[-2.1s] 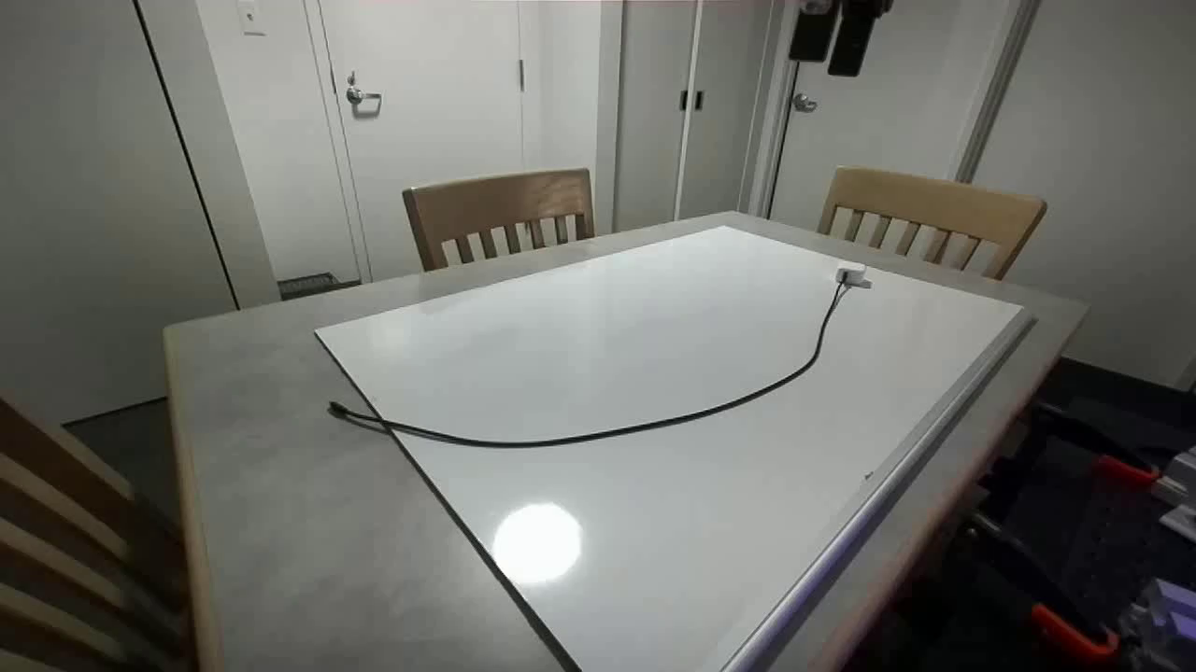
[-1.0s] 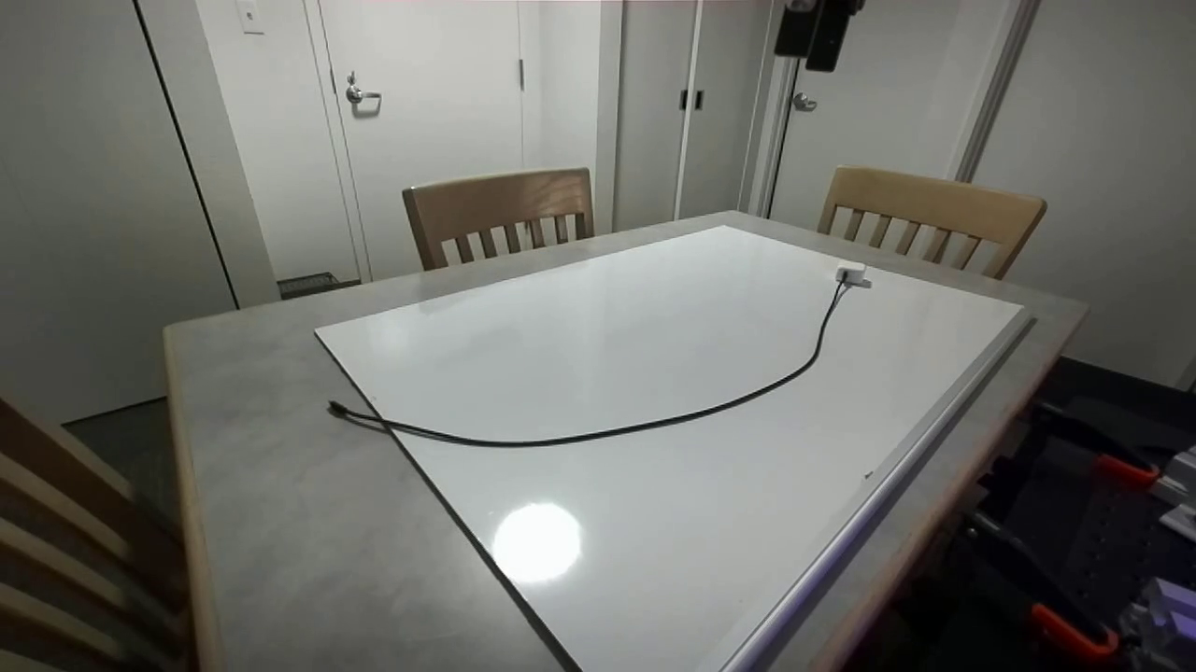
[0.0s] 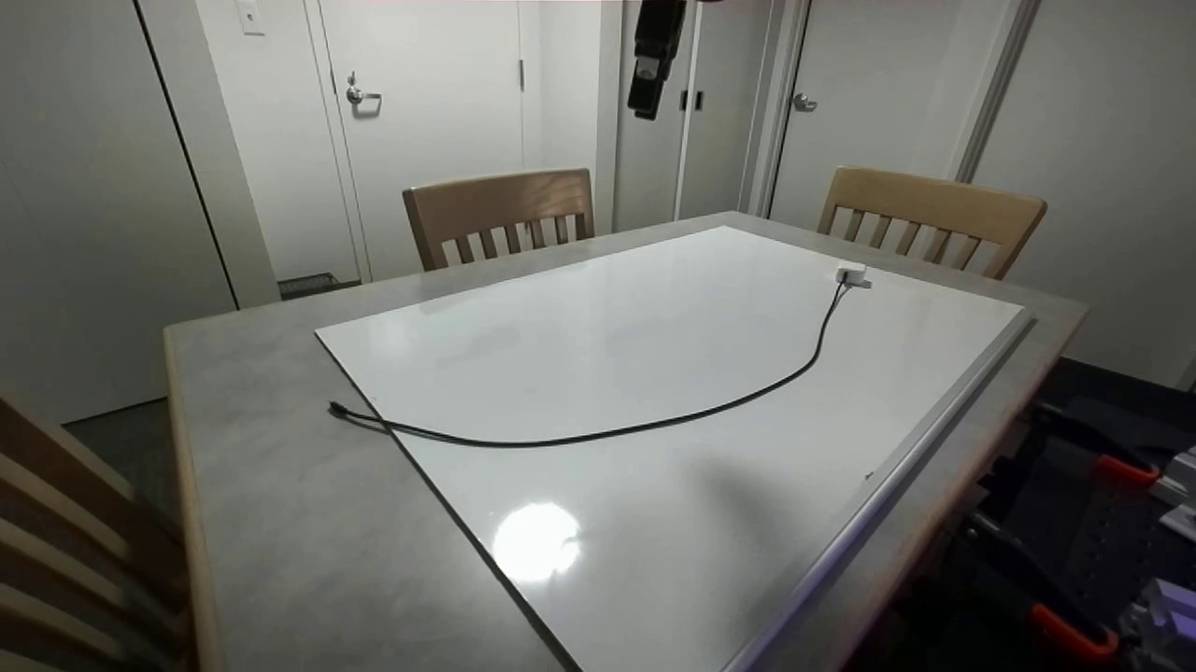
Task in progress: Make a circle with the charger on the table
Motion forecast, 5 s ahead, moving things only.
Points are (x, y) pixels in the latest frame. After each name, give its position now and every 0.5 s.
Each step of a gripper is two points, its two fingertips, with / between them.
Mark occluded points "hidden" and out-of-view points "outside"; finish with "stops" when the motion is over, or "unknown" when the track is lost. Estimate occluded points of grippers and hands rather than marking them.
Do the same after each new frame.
gripper: (644, 116)/(642, 109) (637, 113)/(634, 107) (571, 91)/(569, 77) (484, 90)/(490, 75) (488, 96)/(487, 73) (443, 114)/(411, 90) (424, 129)/(386, 114) (424, 134)/(382, 127) (401, 129)/(365, 153) (396, 161)/(347, 188) (375, 196)/(318, 225)

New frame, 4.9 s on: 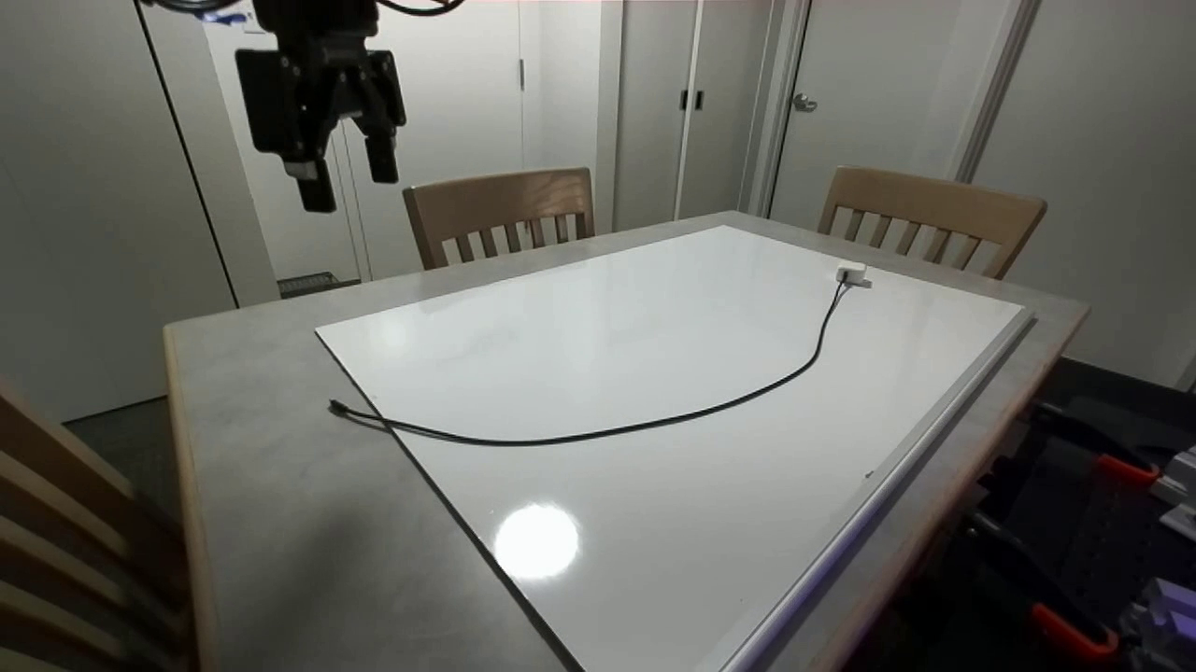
gripper: (382, 182)/(325, 210) (356, 239)/(290, 269) (355, 304)/(288, 343) (374, 324)/(313, 367) (394, 354)/(344, 404) (392, 372)/(344, 425) (384, 390)/(333, 446) (377, 389)/(324, 444) (366, 385)/(312, 438) (360, 399)/(316, 443) (353, 408)/(324, 437)

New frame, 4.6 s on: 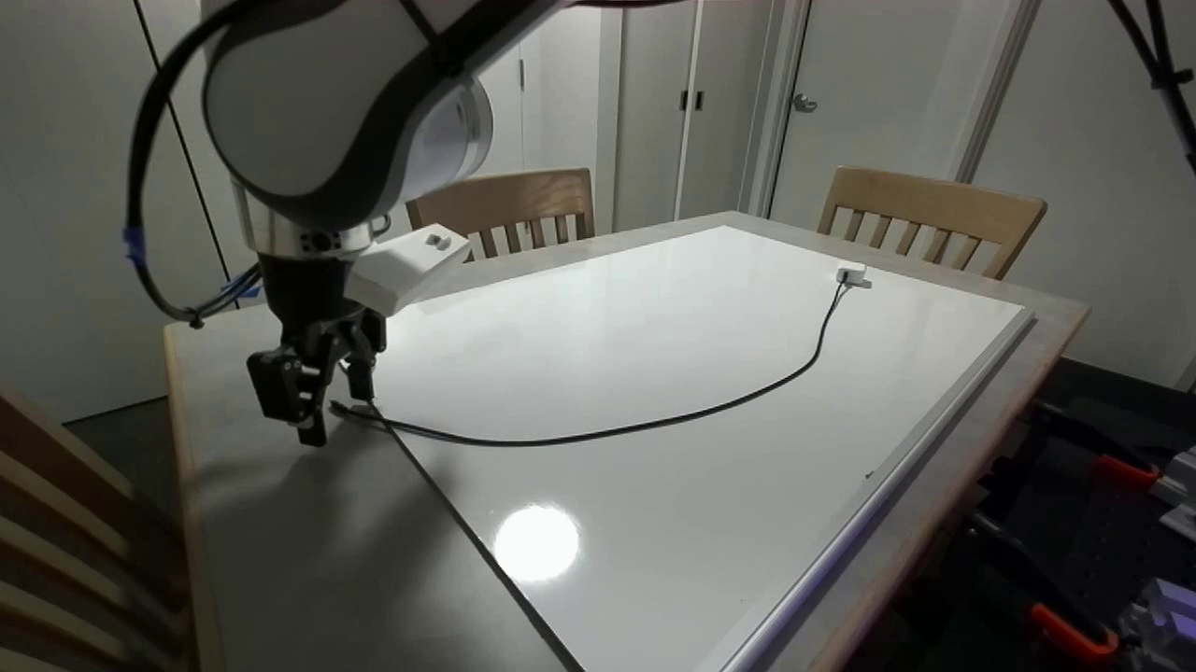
black charger cable with white plug: (626, 399) (626, 400) (626, 401) (627, 401) (634, 399) (645, 397) (656, 399) (658, 399) (658, 399) (679, 406) (703, 420)
gripper: (359, 399)/(316, 442) (352, 409)/(324, 437) (350, 413)/(328, 436) (341, 424)/(338, 427) (358, 408)/(355, 410) (381, 362)/(378, 364) (418, 366)/(415, 368) (419, 366)/(416, 368) (420, 367)/(417, 369) (467, 373)/(463, 375) (539, 386)/(535, 388)

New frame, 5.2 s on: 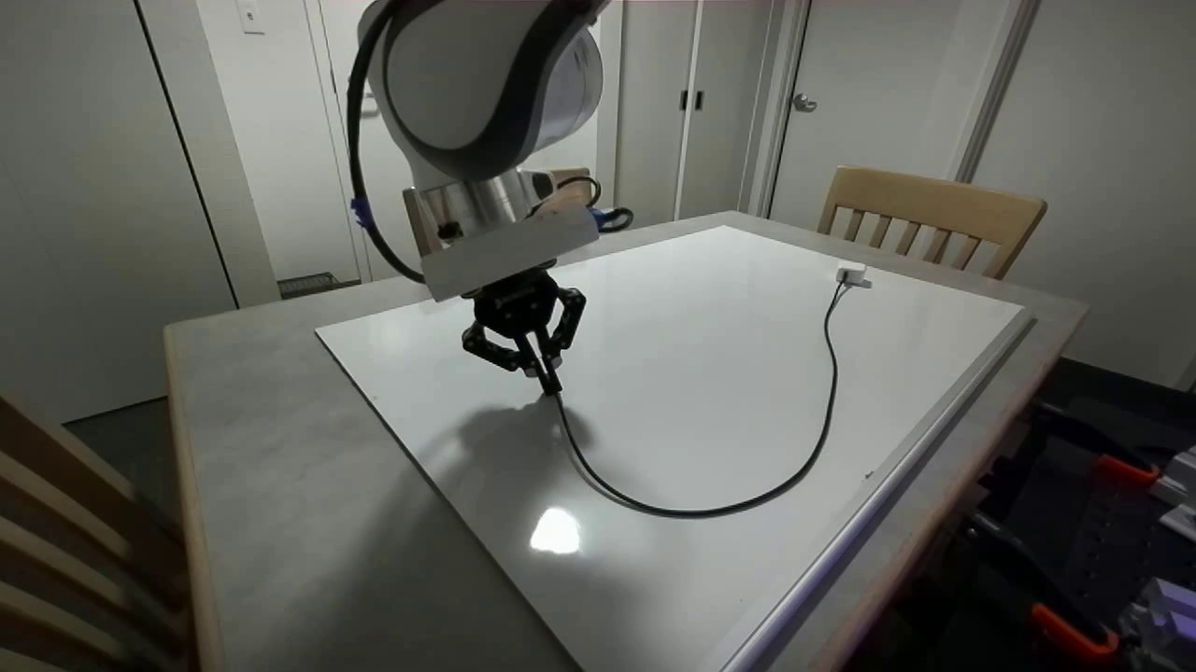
black charger cable with white plug: (710, 422) (715, 418) (723, 408) (725, 405) (731, 394) (745, 385) (755, 379) (758, 367) (765, 355) (773, 351) (777, 349)
gripper: (553, 389)/(549, 391) (573, 382)/(569, 383) (610, 365)/(606, 365) (619, 363)/(615, 364) (637, 350)/(634, 350) (687, 329)/(685, 329) (726, 335)/(723, 334) (719, 313)/(717, 312) (744, 307)/(743, 305) (791, 321)/(791, 319) (800, 330)/(797, 315)

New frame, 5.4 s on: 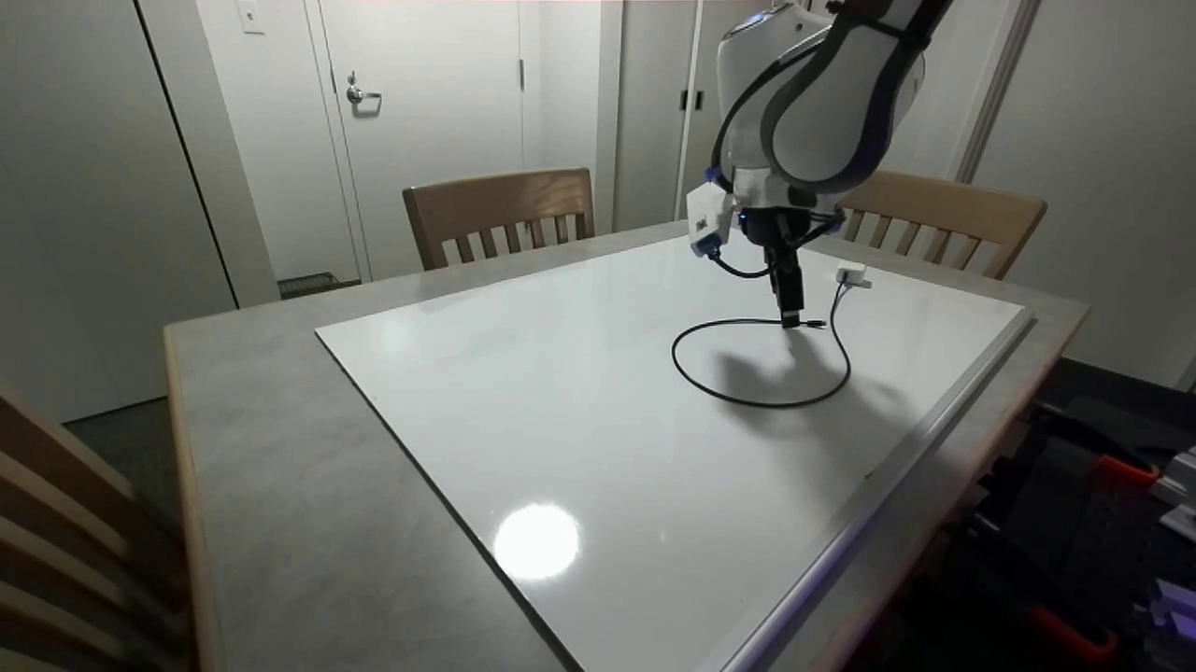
gripper: (791, 323)/(779, 292) (825, 300)/(796, 272) (829, 301)/(795, 273) (877, 286)/(828, 265) (902, 282)/(845, 267) (906, 262)/(844, 248) (923, 252)/(862, 235) (914, 251)/(854, 235) (922, 244)/(864, 225) (904, 264)/(852, 239) (902, 270)/(850, 245)

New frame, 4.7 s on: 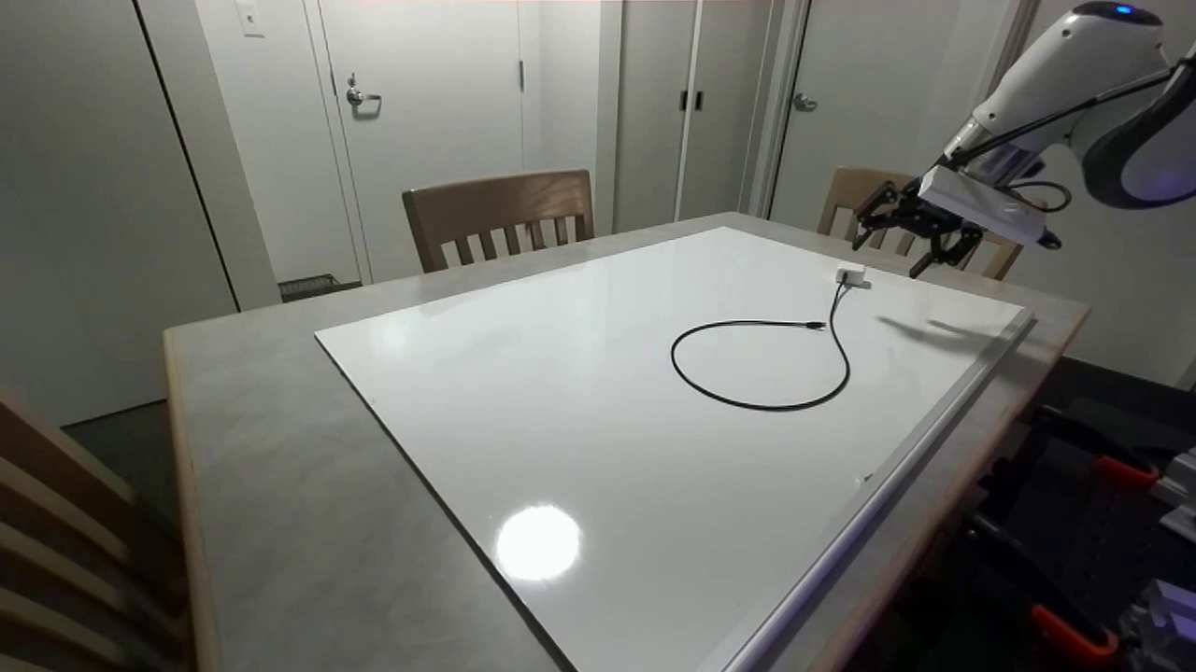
gripper: (908, 272)/(856, 247) (900, 271)/(849, 246) (901, 275)/(847, 255) (899, 279)/(848, 260) (891, 278)/(842, 259) (889, 272)/(841, 254) (881, 272)/(835, 253) (899, 258)/(852, 240) (895, 261)/(848, 243) (885, 267)/(839, 248) (887, 275)/(839, 258)

